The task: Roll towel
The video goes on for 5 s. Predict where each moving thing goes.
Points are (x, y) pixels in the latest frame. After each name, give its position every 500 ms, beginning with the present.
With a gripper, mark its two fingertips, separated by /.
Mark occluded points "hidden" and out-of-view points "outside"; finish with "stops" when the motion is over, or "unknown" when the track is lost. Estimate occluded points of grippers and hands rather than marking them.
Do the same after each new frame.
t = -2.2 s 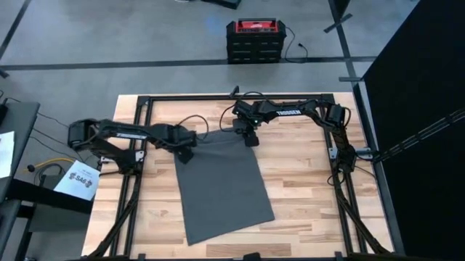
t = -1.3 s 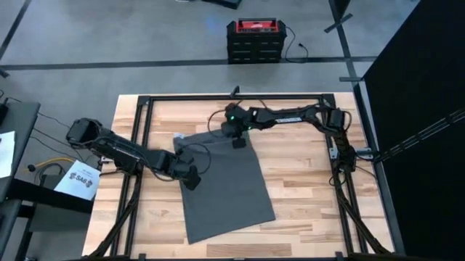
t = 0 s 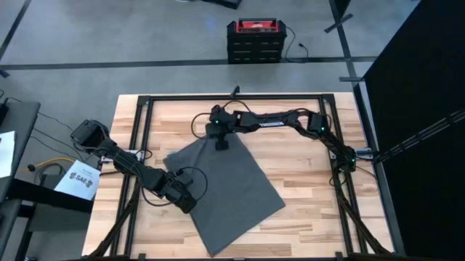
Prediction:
grey towel: (222, 189) (221, 188) (220, 187) (219, 185) (223, 181) (230, 175) (232, 171) (232, 167) stops
left gripper: (184, 183)/(179, 190) (177, 172)/(171, 178) (175, 160)/(170, 166) (172, 158)/(168, 164) (175, 158)/(171, 164) (183, 156)/(179, 162) (185, 154)/(182, 160) (184, 151)/(181, 157) (184, 147)/(181, 153) (183, 141)/(180, 146) (182, 134)/(179, 139)
right gripper: (212, 134)/(215, 140) (231, 140)/(234, 147) (242, 155)/(244, 161) (243, 158)/(245, 165) (246, 162)/(249, 170) (251, 174)/(255, 184) (253, 173)/(256, 184) (253, 162)/(255, 173) (254, 152)/(255, 163) (257, 141)/(258, 152) (260, 131)/(260, 141)

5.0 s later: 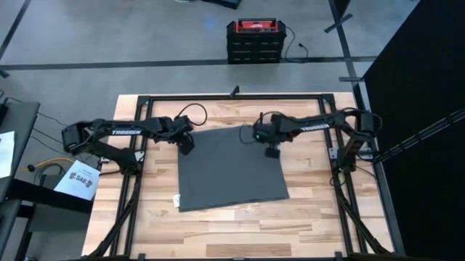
left gripper: (182, 134)/(179, 139) (184, 142)/(181, 149) (214, 202)/(214, 212) (222, 191)/(222, 202) (220, 190)/(220, 201) (219, 189)/(219, 201) (219, 189)/(219, 201) (219, 189)/(219, 201) (222, 190)/(222, 202) (228, 191)/(227, 202) (234, 192)/(233, 203)
right gripper: (260, 131)/(260, 141) (259, 165)/(261, 177) (258, 183)/(261, 194) (258, 184)/(261, 196) (258, 184)/(261, 196) (257, 186)/(260, 197) (252, 192)/(256, 203) (250, 193)/(255, 204) (244, 191)/(250, 202) (246, 191)/(252, 201) (249, 190)/(253, 201)

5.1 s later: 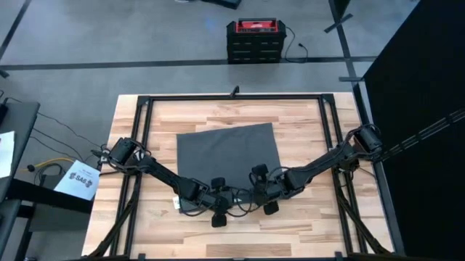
grey towel: (229, 167) (230, 168) (231, 170) (231, 170) (231, 170) (231, 170) (232, 169) (229, 175) (229, 182) (231, 178) (232, 178)
left gripper: (235, 192)/(234, 203) (231, 191)/(232, 203) (230, 191)/(231, 203) (230, 191)/(231, 203) (235, 197)/(234, 206) (235, 159)/(238, 173) (225, 152)/(230, 167) (224, 157)/(227, 172) (221, 183)/(221, 197) (218, 192)/(217, 207) (219, 191)/(218, 206)
right gripper: (249, 190)/(254, 201) (250, 194)/(255, 204) (251, 196)/(256, 206) (254, 197)/(259, 207) (267, 193)/(269, 204) (271, 192)/(273, 204) (277, 196)/(280, 208) (266, 183)/(267, 195) (261, 177)/(263, 189) (262, 175)/(265, 187) (260, 195)/(264, 206)

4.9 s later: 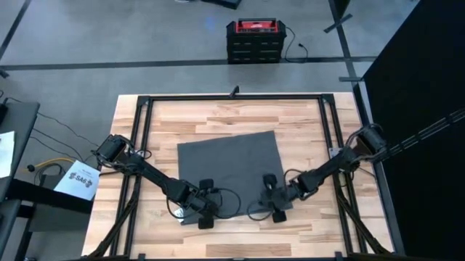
grey towel: (231, 178) (234, 179) (237, 180) (233, 183) (232, 180) (234, 175) (240, 178) (248, 174) stops
left gripper: (219, 191)/(218, 205) (220, 194)/(219, 208) (221, 198)/(220, 211) (225, 201)/(222, 216) (222, 161)/(223, 174) (217, 155)/(220, 167) (222, 137)/(227, 150) (217, 138)/(222, 149) (215, 140)/(220, 152) (212, 146)/(216, 159) (209, 149)/(212, 161)
right gripper: (260, 195)/(264, 206) (262, 196)/(265, 208) (263, 198)/(267, 210) (269, 198)/(274, 209) (273, 191)/(277, 202) (274, 154)/(275, 165) (268, 173)/(271, 185) (274, 176)/(278, 188) (275, 172)/(277, 184) (276, 169)/(279, 180) (278, 162)/(281, 172)

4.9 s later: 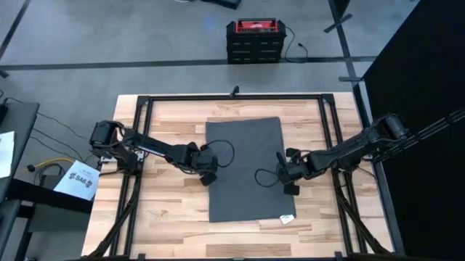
grey towel: (247, 171) (247, 171) (248, 171) (248, 171) (247, 171) (245, 167) (241, 161) (237, 160) (233, 160) (232, 162) (232, 166)
left gripper: (209, 152)/(212, 165) (209, 138)/(210, 146) (209, 125)/(208, 128) (210, 121)/(208, 125) (209, 122)/(208, 124) (207, 119)/(206, 121) (203, 111)/(203, 113) (199, 115)/(198, 116) (194, 121)/(193, 123) (193, 136)/(192, 137) (194, 155)/(193, 157)
right gripper: (278, 166)/(281, 178) (278, 144)/(280, 152) (278, 121)/(279, 126) (276, 117)/(278, 120) (275, 117)/(277, 120) (274, 115)/(275, 117) (272, 110)/(273, 112) (270, 113)/(271, 114) (269, 117)/(269, 118) (269, 131)/(269, 132) (270, 152)/(270, 154)

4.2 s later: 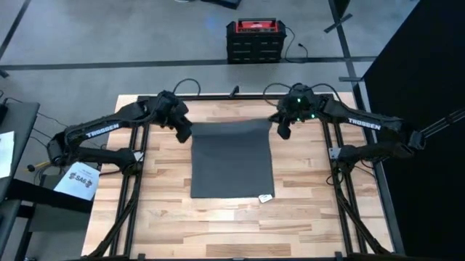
grey towel: (232, 159) (232, 164) (232, 168) (232, 173) (232, 175) (231, 176) (231, 178) (231, 177) (232, 175) (232, 173) (232, 167)
left gripper: (192, 124)/(191, 125) (193, 144)/(193, 145) (195, 163)/(194, 165) (196, 183)/(195, 184) (194, 187)/(193, 189) (194, 191)/(193, 192) (195, 190)/(194, 194) (198, 183)/(196, 193) (198, 178)/(198, 189) (197, 173)/(198, 184) (192, 165)/(194, 175)
right gripper: (268, 118)/(269, 120) (269, 139)/(270, 141) (270, 161)/(271, 162) (271, 182)/(272, 183) (269, 187)/(270, 189) (268, 190)/(269, 192) (270, 187)/(273, 197) (267, 180)/(270, 190) (266, 165)/(268, 175) (264, 150)/(266, 160) (261, 138)/(264, 147)

